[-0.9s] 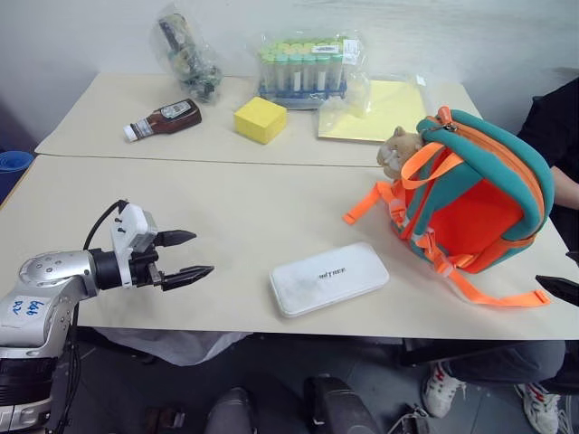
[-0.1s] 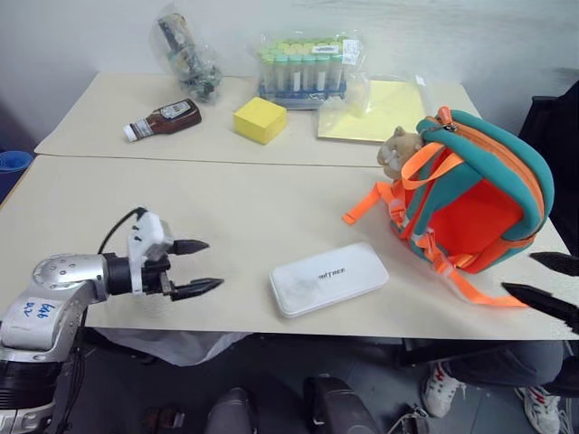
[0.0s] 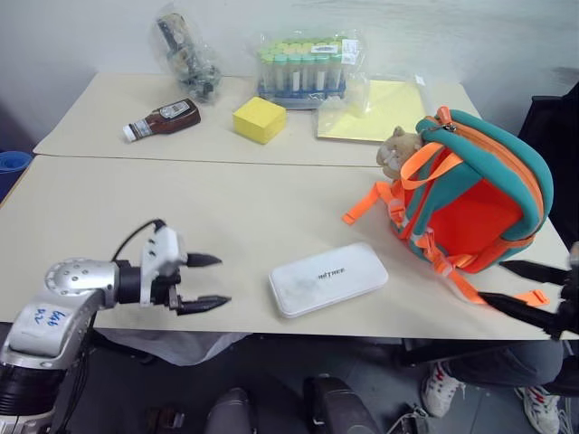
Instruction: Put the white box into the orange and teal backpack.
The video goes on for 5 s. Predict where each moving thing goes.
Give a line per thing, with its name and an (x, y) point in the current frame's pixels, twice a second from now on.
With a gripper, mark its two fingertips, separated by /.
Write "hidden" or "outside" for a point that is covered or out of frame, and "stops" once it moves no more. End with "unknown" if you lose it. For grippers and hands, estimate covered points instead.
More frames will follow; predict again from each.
white rectangular box: (329, 279) (329, 279) (329, 279) (323, 273) (321, 271) (326, 268) (332, 266) (302, 229) (270, 196) (257, 192) (258, 187)
orange and teal backpack: (472, 193) (471, 191) (466, 185) (466, 185) (466, 185) (475, 190) (474, 189) (467, 185) (460, 170) (446, 164) (437, 159)
tan plush animal keychain: (401, 153) (400, 152) (396, 146) (396, 146) (396, 146) (406, 148) (406, 147) (398, 145) (398, 127) (387, 123) (388, 114)
left gripper: (232, 298)/(223, 261) (261, 301)/(258, 297) (273, 289)/(271, 285) (261, 267)/(259, 257) (259, 262)/(254, 261) (294, 264)/(287, 267) (307, 261)/(299, 267) (275, 230)/(269, 237) (245, 202)/(241, 209) (235, 199)/(231, 206) (237, 195)/(233, 202)
right gripper: (477, 294)/(498, 263) (415, 270)/(419, 267) (385, 268)/(385, 264) (380, 282)/(382, 278) (381, 284)/(383, 281) (382, 285)/(384, 281) (387, 285)/(389, 280) (404, 247)/(430, 241) (403, 181)/(441, 182) (382, 177)/(419, 176) (372, 178)/(398, 172)

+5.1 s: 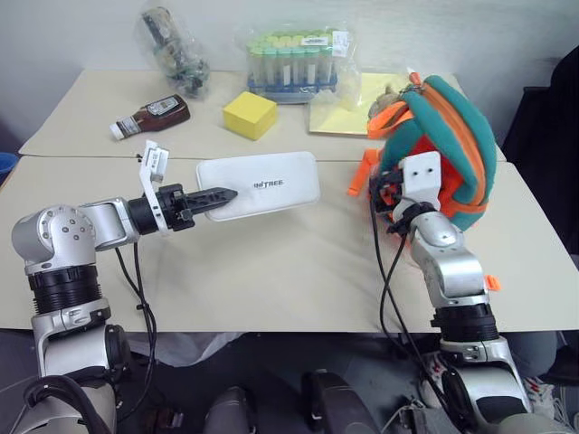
white rectangular box: (259, 186) (258, 188) (254, 183) (235, 154) (253, 99) (289, 104) (320, 129) (366, 178) (407, 205) hidden hidden
orange and teal backpack: (435, 158) (430, 157) (424, 154) (435, 158) (409, 196) (415, 199) (418, 205) (422, 214) stops
tan plush animal keychain: (389, 111) (379, 109) (372, 105) (365, 120) (347, 184) (359, 188) (363, 196) (360, 205) (356, 209) (353, 203) (351, 196)
left gripper: (238, 193)/(234, 201) (237, 195)/(233, 203) (234, 191)/(231, 198) (216, 165)/(213, 173) (216, 121)/(212, 130) (246, 124)/(241, 132) (278, 148)/(274, 148) (330, 196)/(329, 179) (370, 218)/(371, 195) (364, 219)/(363, 184) (358, 221)/(356, 173)
right gripper: (371, 178)/(394, 170) (361, 174)/(385, 166) (361, 164)/(379, 156) (347, 164)/(364, 164) (383, 244)/(392, 239) (396, 249)/(403, 244) (398, 252)/(405, 247) (388, 252)/(396, 247) (378, 256)/(387, 251) (374, 257)/(383, 252) (370, 258)/(379, 254)

